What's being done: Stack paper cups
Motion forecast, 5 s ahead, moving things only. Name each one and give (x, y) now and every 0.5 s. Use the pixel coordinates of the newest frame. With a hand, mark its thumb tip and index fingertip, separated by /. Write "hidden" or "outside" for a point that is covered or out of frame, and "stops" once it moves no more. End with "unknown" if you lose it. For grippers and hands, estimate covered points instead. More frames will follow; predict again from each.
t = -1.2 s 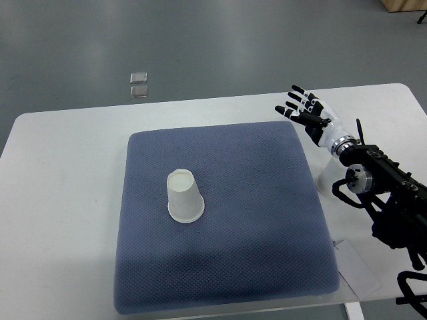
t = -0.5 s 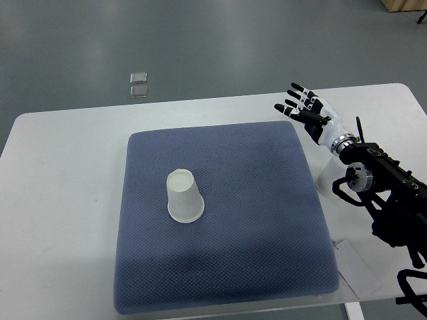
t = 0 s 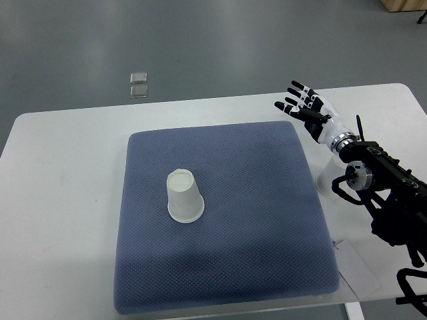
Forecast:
white paper cup: (336, 175) (336, 175) (336, 175) (336, 175) (336, 175) (336, 175) (336, 175) (335, 169) (328, 142) (276, 109) (207, 107)
black and white robot hand: (275, 104)/(286, 99) (284, 101)/(294, 95) (313, 97)/(321, 86) (339, 128)/(325, 99) (357, 161)/(324, 122) (361, 176)/(326, 143) (358, 176)/(327, 150) (351, 166)/(327, 149) (345, 138)/(321, 122) (297, 103)/(267, 86) (229, 97)/(192, 84)

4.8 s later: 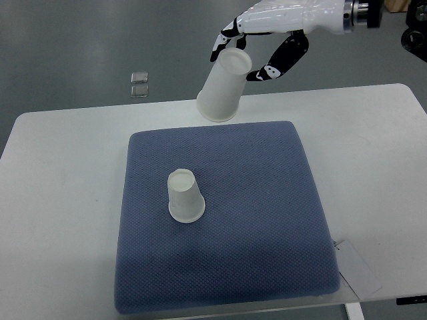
white paper cup: (223, 86) (184, 137) (192, 151) (183, 160) (178, 167) (177, 171) (183, 189) (184, 193) stops
black and white robot hand: (248, 77)/(211, 61) (201, 125)/(163, 120) (206, 140)/(169, 137) (197, 149)/(161, 146) (192, 156)/(155, 152) (191, 159)/(155, 156) (202, 168)/(146, 152) (219, 118)/(185, 73) (241, 105)/(230, 70) (264, 105)/(274, 90) (278, 105)/(300, 102)

